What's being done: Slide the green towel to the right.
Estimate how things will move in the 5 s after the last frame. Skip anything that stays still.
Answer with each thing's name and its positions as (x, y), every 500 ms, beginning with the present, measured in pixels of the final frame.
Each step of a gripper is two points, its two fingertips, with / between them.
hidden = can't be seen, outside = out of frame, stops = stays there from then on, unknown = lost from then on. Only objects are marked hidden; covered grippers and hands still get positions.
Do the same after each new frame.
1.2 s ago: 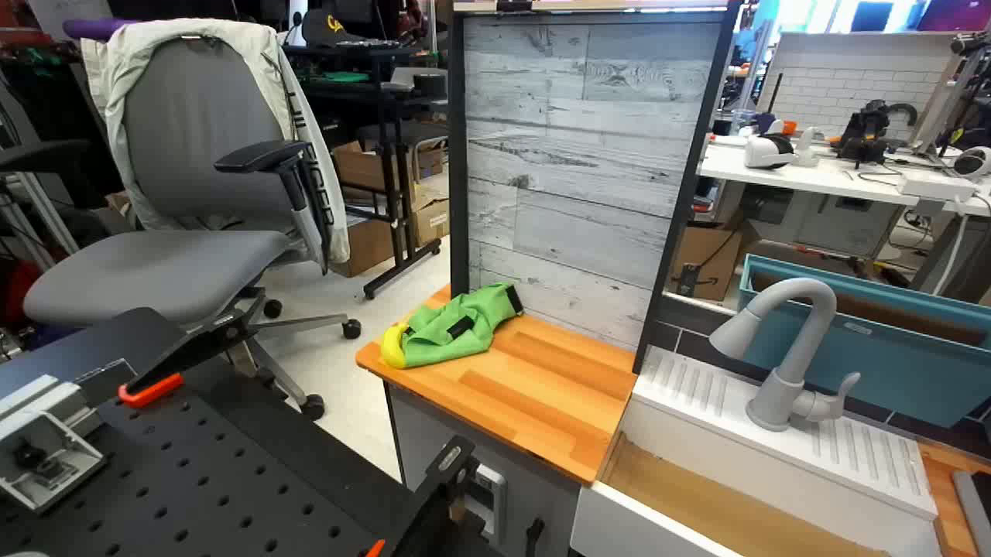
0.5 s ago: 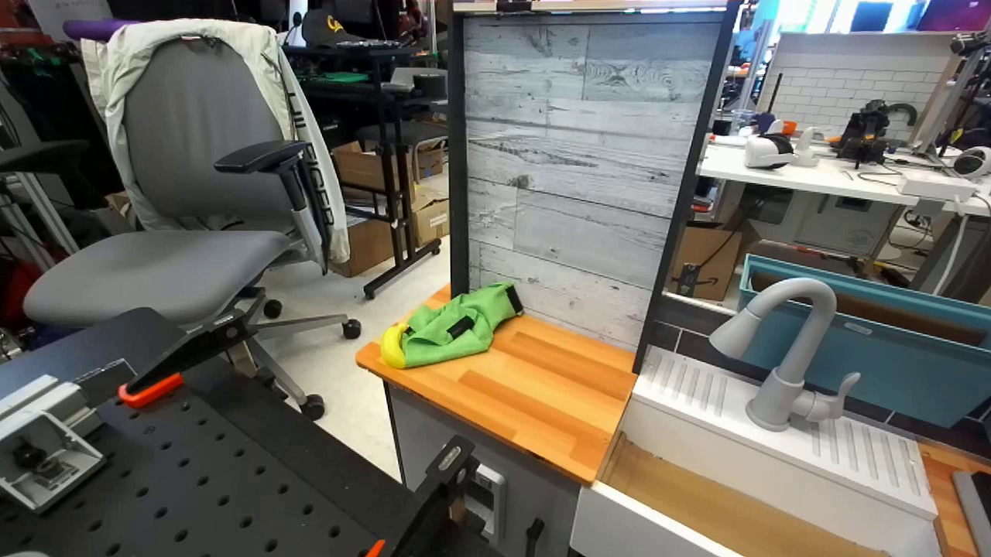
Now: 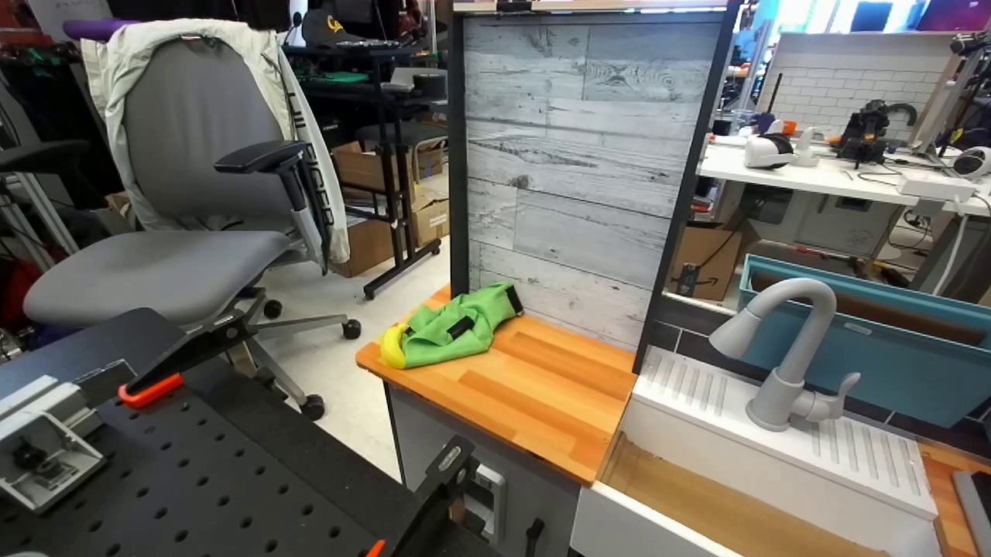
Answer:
green towel: (458, 326) (458, 326) (458, 326) (458, 326) (458, 326) (458, 326) (458, 326) (458, 326) (462, 328) (491, 336) (521, 347)
gripper: (274, 26)/(179, 0) (345, 146)/(287, 114) (397, 197)/(352, 164) (399, 196)/(355, 163) (418, 245)/(383, 211) (439, 287)/(411, 253) (463, 313)/(439, 279) (463, 332)/(440, 299) (469, 351)/(446, 319) (495, 354)/(472, 322) (536, 376)/(513, 340)

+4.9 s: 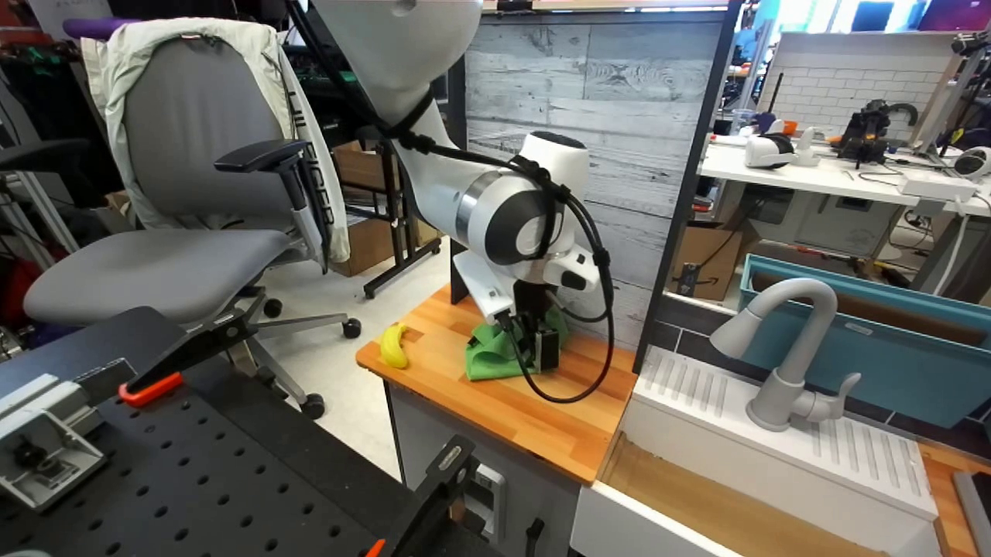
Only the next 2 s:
green towel: (516, 344) (551, 360) (574, 370) stops
gripper: (531, 371)/(508, 336) (567, 399)/(544, 358) (588, 411)/(564, 367) (585, 408)/(560, 363) (573, 382)/(547, 337)

